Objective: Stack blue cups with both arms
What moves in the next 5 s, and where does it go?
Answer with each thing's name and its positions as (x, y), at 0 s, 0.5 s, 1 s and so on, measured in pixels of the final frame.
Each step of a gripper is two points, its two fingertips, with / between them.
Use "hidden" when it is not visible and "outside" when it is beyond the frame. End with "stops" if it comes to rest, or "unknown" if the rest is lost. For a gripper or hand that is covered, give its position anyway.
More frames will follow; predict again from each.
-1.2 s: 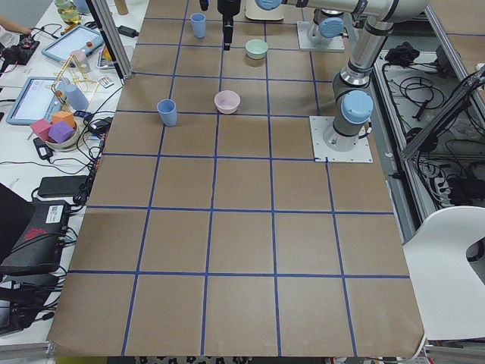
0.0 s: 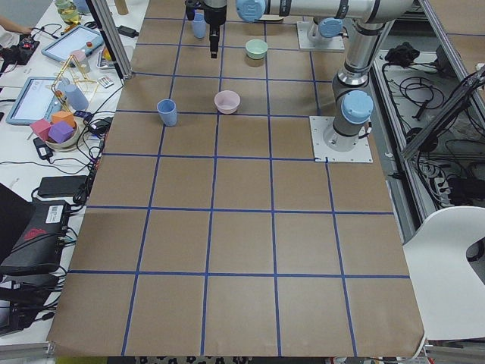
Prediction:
blue cup: (167, 112) (167, 112) (167, 111) (167, 108) (166, 105) (193, 84) (219, 66) (226, 68) (233, 70) stops
blue cup: (198, 25) (198, 25) (198, 25) (198, 25) (198, 25) hidden hidden hidden (204, 15) (213, 27) (224, 41)
left gripper: (214, 58)/(214, 53) (186, 81)/(188, 76) (165, 98)/(167, 93) (166, 98)/(167, 94) (167, 98)/(167, 95) (193, 78)/(193, 75) (217, 60)/(217, 57) (222, 61)/(223, 58) (227, 63)/(228, 58) (228, 58)/(229, 54) (228, 53)/(229, 48)
right gripper: outside outside outside outside (196, 19)/(197, 17) outside outside outside (202, 9)/(203, 7) (212, 21)/(213, 19) (223, 34)/(224, 32)

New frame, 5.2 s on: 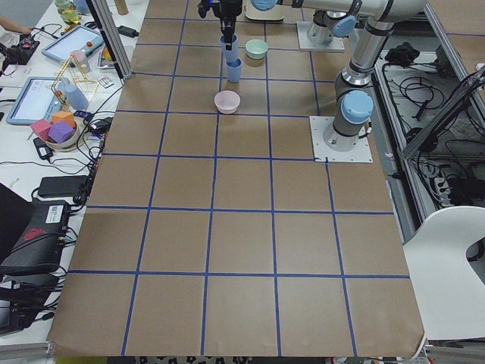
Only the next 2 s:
blue cup: (230, 48) (232, 54) (234, 59) stops

